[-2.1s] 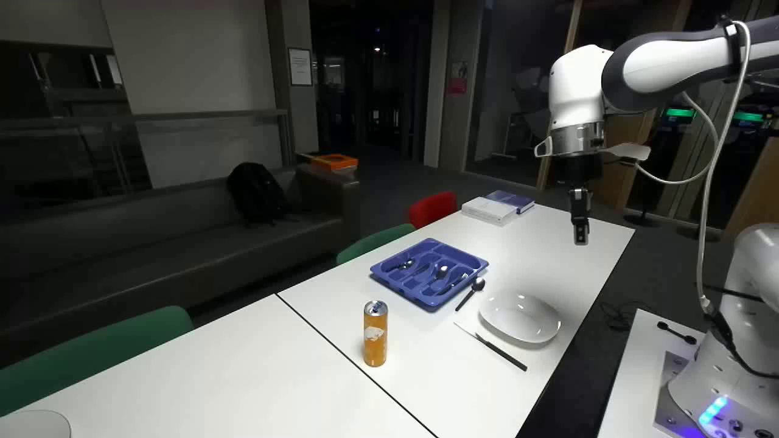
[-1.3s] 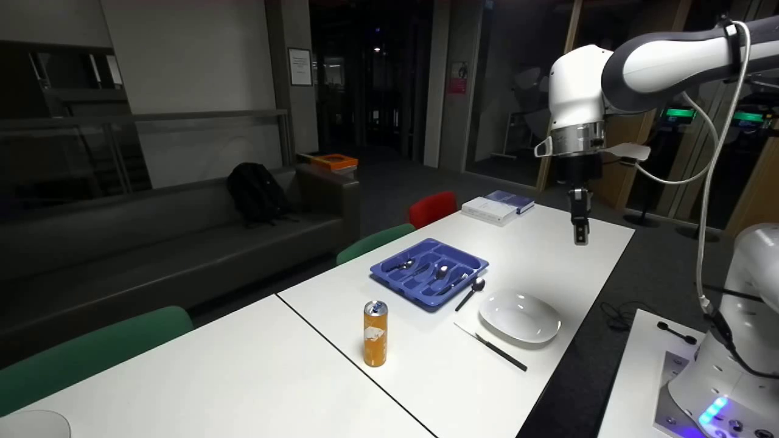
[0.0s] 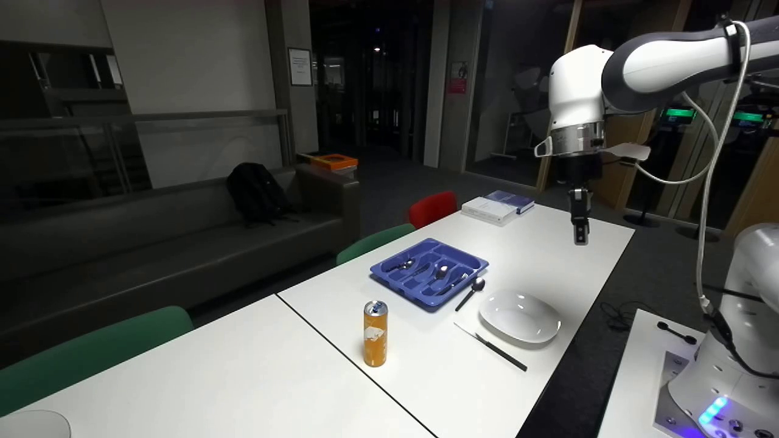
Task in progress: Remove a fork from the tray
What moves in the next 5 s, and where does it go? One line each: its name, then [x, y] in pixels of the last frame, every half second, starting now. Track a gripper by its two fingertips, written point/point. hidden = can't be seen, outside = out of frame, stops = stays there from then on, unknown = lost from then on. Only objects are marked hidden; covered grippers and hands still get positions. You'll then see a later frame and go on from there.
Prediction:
gripper: [582, 234]/[579, 244] [582, 234]/[579, 244] [582, 234]/[579, 244] [582, 234]/[579, 244] [581, 233]/[578, 243] [542, 212]/[525, 209] [512, 204]/[483, 196] [510, 204]/[478, 194] [493, 208]/[459, 193] [472, 225]/[443, 211] [465, 226]/[440, 212]

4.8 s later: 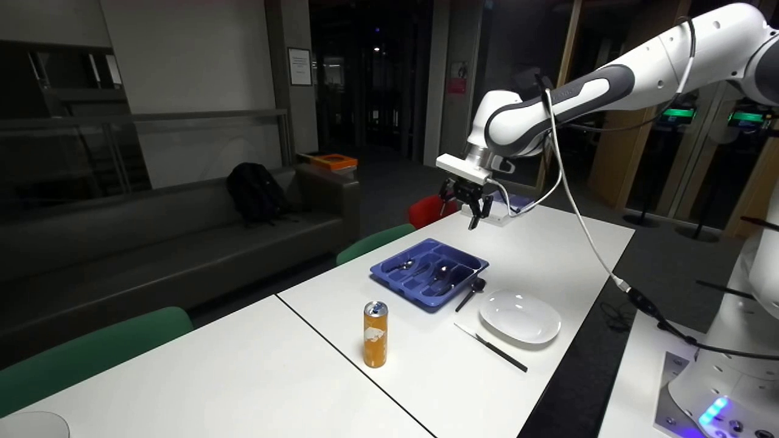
gripper: [469, 228]/[444, 215] [467, 226]/[442, 212] [468, 232]/[444, 221] [460, 249]/[436, 240] [457, 267]/[433, 260] [457, 266]/[433, 258] [459, 263]/[435, 256] [458, 274]/[435, 267] [450, 284]/[436, 280] [449, 290]/[436, 287] [451, 290]/[438, 287]

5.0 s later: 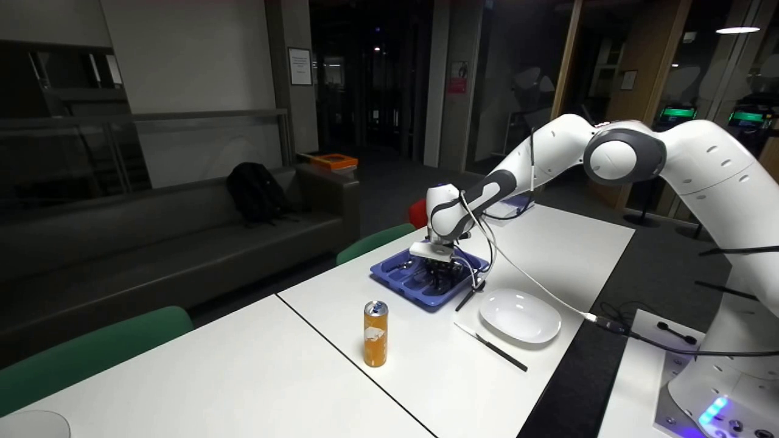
black-handled fork: [452, 285] [452, 285] [452, 286] [452, 285] [453, 280] [466, 271] [479, 262] [484, 259] stops
gripper: [451, 290]/[438, 287] [453, 291]/[439, 287] [454, 294]/[443, 291] [452, 294]/[448, 293] [453, 290]/[449, 289] [463, 274]/[459, 273] [481, 261]/[477, 260] [487, 261]/[483, 260] stops

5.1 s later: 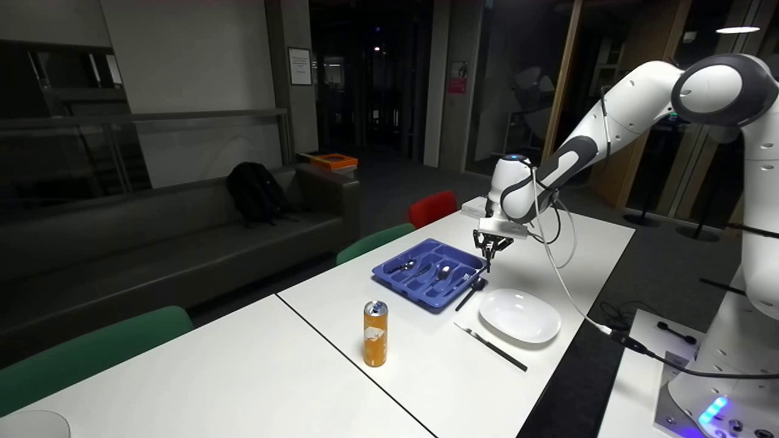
black-handled fork: [489, 259] [491, 260] [499, 261] [507, 260] [509, 263] [514, 269] [522, 280] [532, 281] stops
gripper: [489, 258]/[485, 257] [490, 259]/[486, 259] [498, 261]/[494, 261] [507, 262]/[504, 263] [507, 263]/[503, 264] [514, 272]/[511, 273] [524, 284]/[521, 285] [535, 285]/[532, 287] stops

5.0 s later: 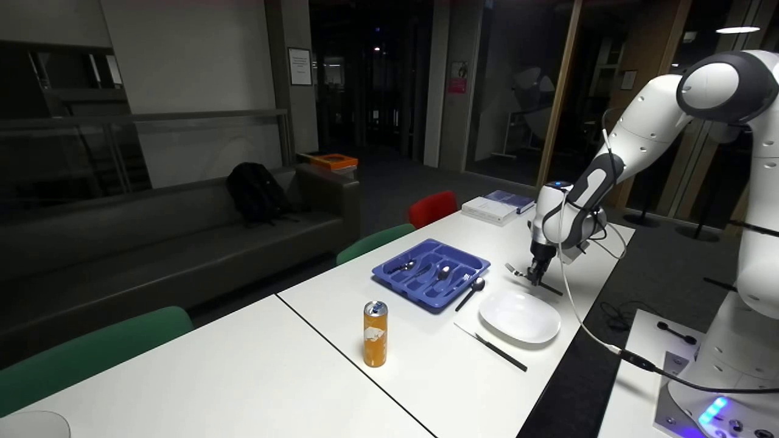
black-handled fork: [533, 280] [530, 280] [527, 284] [527, 287] [529, 287] [531, 287] [530, 291] [531, 296] stops
gripper: [536, 284]/[534, 286] [533, 283]/[531, 285] [525, 288]/[524, 290] [529, 291]/[528, 293] [531, 291]/[530, 293] [534, 292]/[533, 294] [532, 295]/[531, 297] [533, 299]/[532, 301] [535, 299]/[534, 301] [537, 298]/[536, 300] [540, 294]/[536, 302]

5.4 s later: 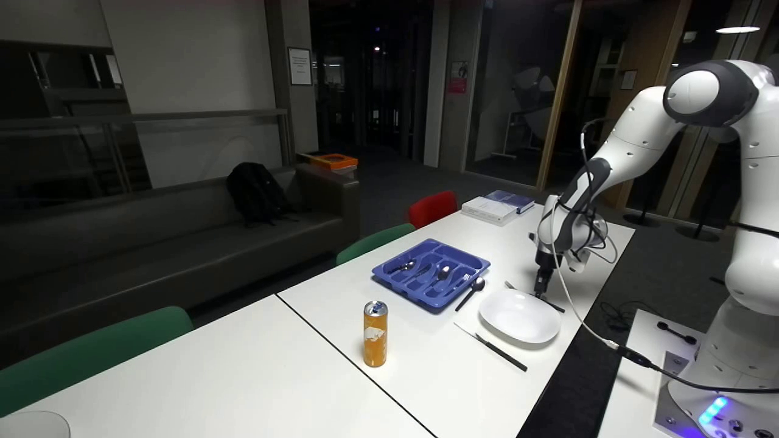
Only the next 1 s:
gripper: [542, 291]/[537, 301] [553, 285]/[545, 294] [583, 273]/[569, 281]

